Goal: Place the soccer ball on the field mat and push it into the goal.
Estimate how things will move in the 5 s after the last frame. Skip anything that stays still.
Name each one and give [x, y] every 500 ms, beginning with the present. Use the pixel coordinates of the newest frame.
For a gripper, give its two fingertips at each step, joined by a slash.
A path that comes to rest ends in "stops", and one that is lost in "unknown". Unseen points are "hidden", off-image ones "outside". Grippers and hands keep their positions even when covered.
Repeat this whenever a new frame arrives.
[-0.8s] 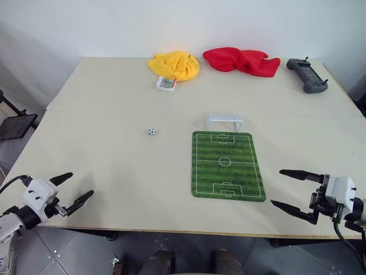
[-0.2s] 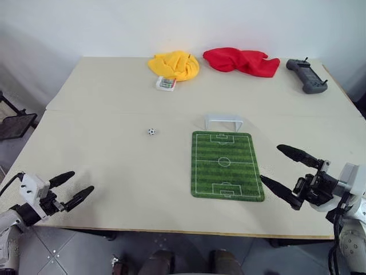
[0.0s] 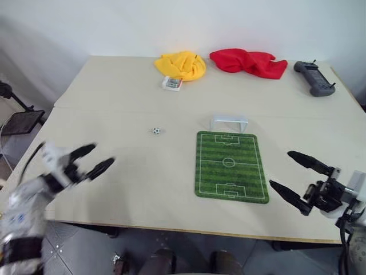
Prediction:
small soccer ball: [157, 131] [144, 132] [148, 132] [149, 132] [192, 159] [226, 182] [226, 186] [225, 188] [226, 188] [226, 188] hidden
left gripper: [95, 146]/[114, 159] [144, 120]/[161, 132] [148, 127]/[160, 134] [153, 128]/[158, 133] [197, 156]/[201, 163] [232, 178]/[234, 189] [232, 180]/[233, 194] [235, 176]/[237, 197] [236, 180]/[238, 197] [236, 200]/[237, 205] [233, 192]/[234, 197]
right gripper: [287, 153]/[269, 180] [298, 157]/[278, 183] [299, 159]/[278, 184] [299, 158]/[278, 183] [307, 176]/[291, 206] [313, 190]/[301, 222] [310, 187]/[296, 218] [306, 187]/[292, 218] [303, 188]/[290, 219] [302, 190]/[290, 223] [302, 186]/[288, 218]

